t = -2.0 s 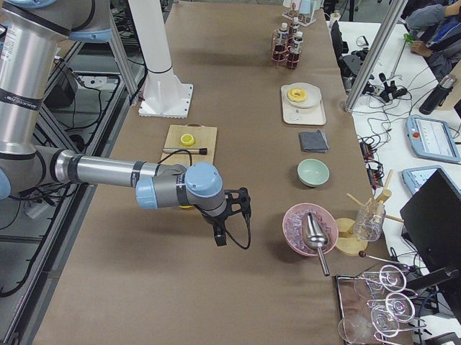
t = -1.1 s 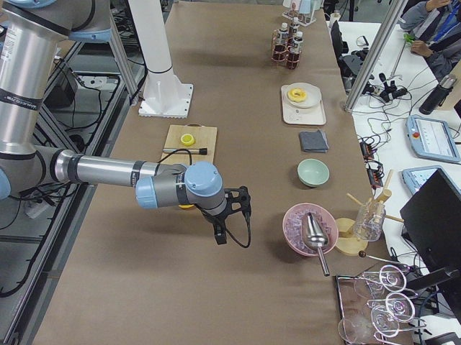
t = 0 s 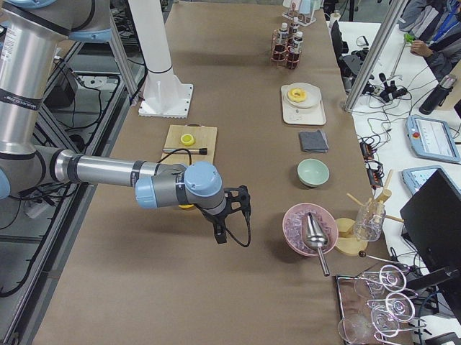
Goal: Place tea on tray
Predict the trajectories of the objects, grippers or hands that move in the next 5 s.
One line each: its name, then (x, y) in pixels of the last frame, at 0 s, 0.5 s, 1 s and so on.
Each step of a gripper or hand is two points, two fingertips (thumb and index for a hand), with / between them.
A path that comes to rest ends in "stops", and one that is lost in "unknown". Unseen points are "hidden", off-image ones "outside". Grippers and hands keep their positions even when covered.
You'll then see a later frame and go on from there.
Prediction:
hand on the left: outside (447, 1)/(450, 1) (447, 1)/(450, 1) (447, 1)/(450, 1) (447, 1)/(450, 1) (447, 1)/(451, 1) (442, 5)/(444, 5) (425, 16)/(425, 18) (408, 27)/(405, 31) stops
robot's left gripper: outside (257, 6)/(254, 11) (268, 16)/(265, 22) (276, 25)/(273, 31) (280, 28)/(277, 35) (282, 27)/(279, 33) (284, 26)/(281, 32) (285, 26)/(283, 32) (286, 26)/(284, 31) (285, 28)/(284, 30) (287, 21)/(286, 24)

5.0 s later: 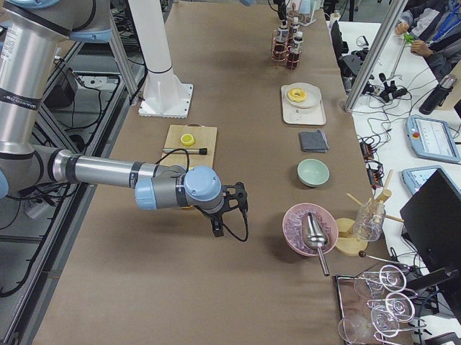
tea bottle with white cap: (280, 40) (280, 23) (272, 32) (259, 54) (247, 73) (241, 80) (235, 87) stops
hand on the left: (407, 28)/(403, 33) (411, 32)/(405, 36) (412, 33)/(407, 36) (413, 32)/(408, 35) (414, 31)/(409, 34) stops
robot's left gripper: (287, 22)/(286, 24) (288, 5)/(288, 7) (277, 5)/(276, 8) (262, 36)/(262, 39) (246, 63)/(246, 67) (239, 70)/(238, 74) (238, 71)/(238, 75) (238, 67)/(237, 75) (251, 49)/(249, 57) (264, 27)/(264, 34) (269, 17)/(269, 23)
robot's right gripper: (216, 204)/(220, 229) (217, 204)/(221, 229) (217, 204)/(221, 228) (218, 203)/(223, 227) (218, 201)/(223, 226) (218, 201)/(223, 226) (218, 201)/(222, 226) (224, 193)/(229, 217) (245, 142)/(248, 165) (246, 88)/(248, 106) (235, 63)/(236, 77)

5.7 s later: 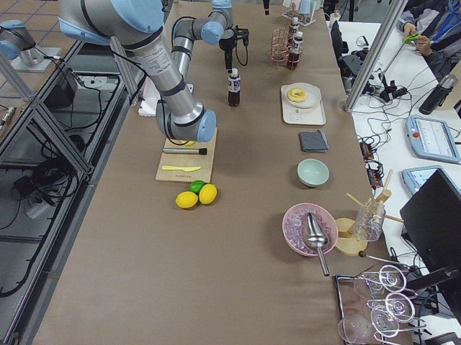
tea bottle with white cap: (234, 88) (234, 88) (236, 88) (247, 87) (278, 88) (305, 90) (310, 97) (309, 99) stops
robot's left gripper: (267, 9)/(267, 16) (264, 8)/(263, 14) (263, 8)/(263, 14) (264, 2)/(263, 8) outside stops
robot's right gripper: (232, 63)/(232, 74) (235, 69)/(236, 77) (235, 72)/(235, 76) (247, 69)/(247, 73) (280, 65)/(280, 69) (310, 73)/(311, 77) (315, 81)/(316, 85) (314, 81)/(315, 85) (312, 82)/(313, 86) (311, 83)/(313, 87) (308, 76)/(312, 87)

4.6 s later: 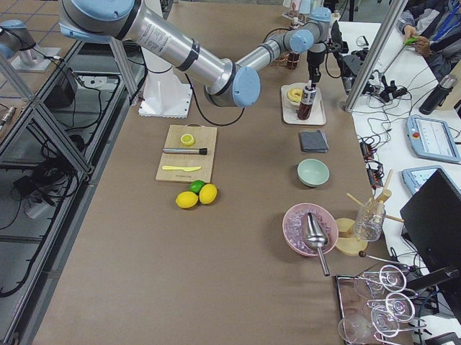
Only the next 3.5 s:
hand on the right: (419, 37)/(415, 41) (419, 36)/(415, 41) (418, 36)/(414, 40) (418, 37)/(414, 41) (417, 38)/(414, 42) (419, 36)/(416, 39) (439, 16)/(440, 16) (454, 1)/(457, 0)
robot's right gripper: (311, 83)/(313, 88) (307, 75)/(312, 86) (297, 83)/(302, 96) (277, 114)/(284, 130) (257, 156)/(264, 175) (254, 196)/(262, 218) (257, 198)/(265, 222) (257, 198)/(265, 222)

